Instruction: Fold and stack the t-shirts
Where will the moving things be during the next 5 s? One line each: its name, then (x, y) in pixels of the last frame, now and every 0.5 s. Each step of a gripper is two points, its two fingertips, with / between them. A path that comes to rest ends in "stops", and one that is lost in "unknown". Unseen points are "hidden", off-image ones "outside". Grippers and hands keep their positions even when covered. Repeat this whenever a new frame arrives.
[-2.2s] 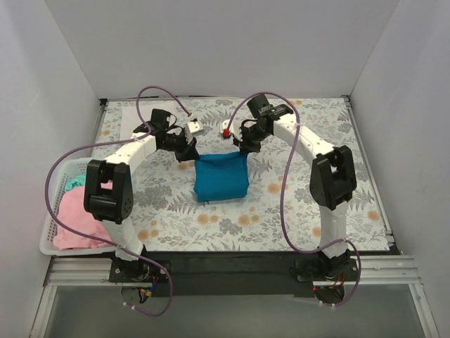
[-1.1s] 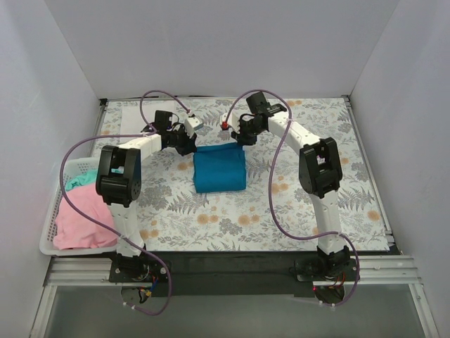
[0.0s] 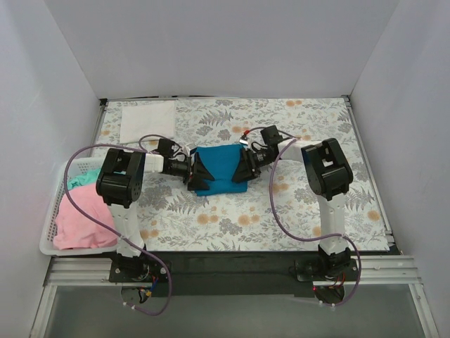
robot's left gripper: (211, 187)/(215, 173) (196, 169)/(200, 156) (171, 161)/(176, 145) (171, 169)/(175, 153) (181, 170)/(185, 154) (200, 177)/(203, 158) (206, 178)/(206, 158) (194, 185)/(193, 165) (204, 180)/(202, 159) (209, 180)/(206, 159) (212, 161)/(212, 158)
robot's right gripper: (232, 180)/(237, 182) (242, 164)/(247, 163) (202, 186)/(205, 179) (196, 198)/(197, 190) (198, 186)/(198, 186) (200, 171)/(200, 171) (202, 178)/(202, 178) (202, 177)/(202, 177) (203, 179)/(203, 179) stops

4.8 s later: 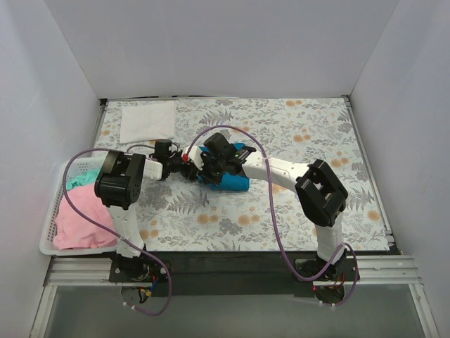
teal folded t-shirt: (225, 168) (219, 160) (196, 131) (186, 121) (180, 110) (177, 102) (172, 102) (166, 105) (172, 103) (176, 108) (166, 110)
robot's left gripper: (211, 167)/(210, 159) (211, 151)/(211, 151) (193, 119)/(193, 119) (185, 111)/(185, 110) (182, 102)/(182, 102) (178, 94)/(179, 94) (173, 97)/(174, 97) (163, 101)/(163, 101) (177, 95)/(177, 95) (179, 101)/(180, 101) (166, 100)/(166, 100)
robot's right gripper: (203, 181)/(203, 181) (206, 187)/(212, 171) (230, 176)/(242, 159) (232, 179)/(244, 162) stops

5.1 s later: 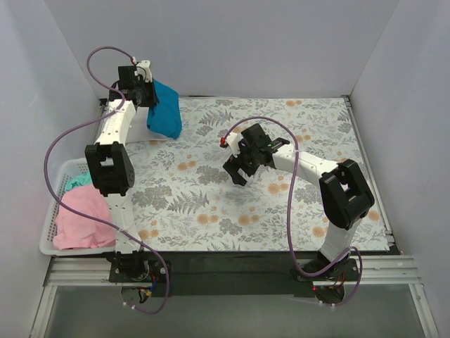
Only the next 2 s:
teal folded t-shirt: (164, 110) (157, 120) (155, 116) (151, 118) (151, 118)
robot's left gripper: (163, 100)/(163, 100) (153, 113)/(153, 113) (152, 109)/(152, 109) (136, 116)/(149, 109) (160, 101)/(173, 89)
robot's right gripper: (234, 181)/(245, 164) (234, 182)/(245, 166) (234, 183)/(245, 166) (236, 183)/(248, 166) (279, 149)/(298, 139)

